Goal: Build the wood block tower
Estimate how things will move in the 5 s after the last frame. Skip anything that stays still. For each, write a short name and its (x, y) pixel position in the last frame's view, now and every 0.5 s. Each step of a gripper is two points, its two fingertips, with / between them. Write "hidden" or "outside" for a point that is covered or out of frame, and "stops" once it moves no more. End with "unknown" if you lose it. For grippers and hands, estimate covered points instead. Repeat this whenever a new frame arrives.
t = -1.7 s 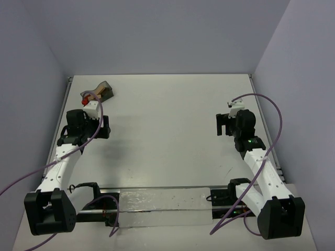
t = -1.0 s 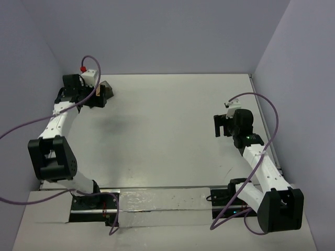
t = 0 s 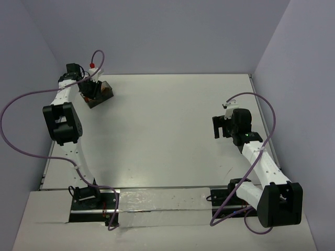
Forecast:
smoky transparent plastic bin: (97, 95) (97, 96) (97, 97) (113, 102) (141, 109) (160, 121) (167, 136) (167, 139) stops
long light wood block: (97, 93) hidden hidden hidden (142, 106) (161, 119) (169, 134) (169, 138) (167, 139) (165, 139) (163, 135)
dark wood cube: (106, 92) hidden hidden hidden (149, 105) (167, 116) (174, 130) (174, 134) (172, 135) stops
robot's left gripper: (97, 96)/(102, 98) (94, 98)/(99, 100) (96, 103)/(98, 104) (105, 106)/(105, 106) (148, 116)/(148, 116) (165, 131)/(165, 131) (165, 138)/(165, 138) stops

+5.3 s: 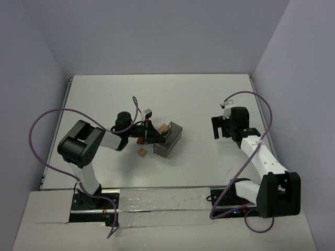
smoky transparent plastic bin: (168, 140) (174, 144) (144, 93) (67, 98) (70, 99) (72, 101) stops
dark wood cube: (166, 133) (173, 130) (175, 133) stops
robot's left gripper: (166, 140)/(166, 140) (171, 146)/(171, 146) (149, 103)/(149, 103) (76, 102)/(76, 102) (75, 104)/(75, 104) (78, 107)/(79, 107) (75, 107)/(86, 107) (60, 75)/(76, 76) (137, 105)/(147, 110) (152, 127)/(161, 132) (157, 127)/(165, 132)

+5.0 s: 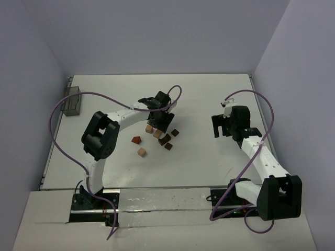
long light wood block: (160, 130) (149, 123) (138, 115) (134, 116) (140, 126) (145, 136) (139, 138) (139, 129) (143, 127) (146, 129) (140, 140)
light wood cube: (149, 129) (149, 129) (149, 129) (149, 129) hidden hidden (150, 128) (150, 128) (154, 131) (159, 134) (161, 136)
red-brown triangular block: (136, 140) (136, 140) (136, 140) (139, 141) (145, 143) (150, 146) stops
robot's left gripper: (157, 128)/(165, 132) (158, 130)/(163, 133) (154, 113)/(158, 115) (127, 126)/(131, 127) (131, 136)/(135, 137) (145, 139)/(149, 140) (136, 142)/(140, 143) (136, 128)/(140, 129) (147, 127)/(151, 129) (153, 131)/(157, 134) (136, 133)/(141, 134)

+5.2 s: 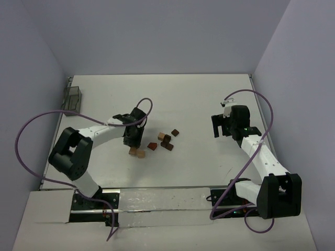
long light wood block: (135, 146) (128, 142) hidden hidden hidden hidden hidden (153, 125) (157, 130) (164, 137) (163, 137)
light wood cube: (161, 136) (161, 136) (161, 136) (161, 136) (162, 136) (164, 133) (164, 133) (164, 133) (168, 134) (172, 136) (174, 136)
light wood cube: (141, 154) (141, 154) (141, 154) (141, 154) hidden hidden hidden (155, 141) (157, 144) (158, 148) (159, 150)
red-brown triangular block: (152, 146) (152, 146) (152, 146) (152, 146) (154, 146) (162, 141) hidden (163, 141) (166, 143) (169, 146) (171, 147)
dark wood arch block: (166, 141) (166, 141) (166, 141) (166, 141) (167, 140) (169, 139) (170, 139) (170, 139) (173, 140) (177, 140) (180, 141)
dark wood cube: (170, 147) (170, 147) (170, 147) (170, 147) (170, 147) (173, 148) (173, 148) (173, 148) (174, 149) stops
robot's left gripper: (132, 146)/(137, 147) (123, 142)/(128, 144) (125, 140)/(126, 146) (127, 160)/(124, 164) (140, 156)/(136, 159) (154, 147)/(149, 150) (164, 132)/(163, 137) (152, 124)/(156, 127) (148, 128)/(152, 130) (160, 138)/(165, 139) (162, 137)/(166, 138)

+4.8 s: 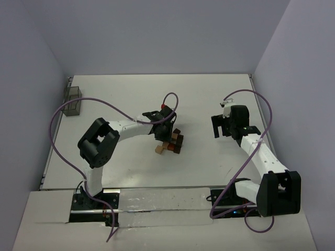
long light wood block: (167, 141) (158, 131) stops
robot's left gripper: (165, 141)/(169, 141) (154, 127)/(159, 127) (152, 133)/(157, 133) (153, 130)/(158, 130) (151, 130)/(161, 129) (149, 129)/(164, 130) (126, 92)/(141, 97) (122, 109)/(134, 114) (123, 113)/(135, 117) stops
robot's right gripper: (215, 131)/(231, 127) (215, 131)/(232, 127) (215, 131)/(231, 127) (215, 132)/(231, 128) (215, 132)/(231, 128) (214, 131)/(231, 127) (201, 130)/(216, 121) (177, 140)/(185, 130) (171, 139)/(177, 129) (170, 140)/(175, 130) (171, 139)/(173, 134)

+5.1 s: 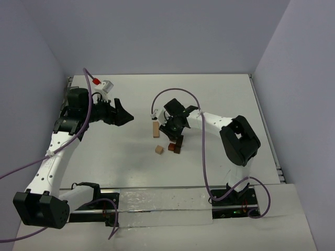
light wood cube: (173, 138) (164, 133) hidden hidden hidden hidden (156, 123) stops
robot's left gripper: (122, 113)/(133, 117) (115, 111)/(125, 112) (112, 111)/(120, 111) (111, 112)/(119, 111) (109, 111)/(117, 109) (107, 111)/(115, 108) stops
robot's right gripper: (170, 139)/(173, 134) (161, 135)/(163, 130) (150, 156)/(152, 150) (150, 156)/(153, 150) (151, 136)/(156, 132) (149, 118)/(155, 117) (153, 121)/(159, 120) stops

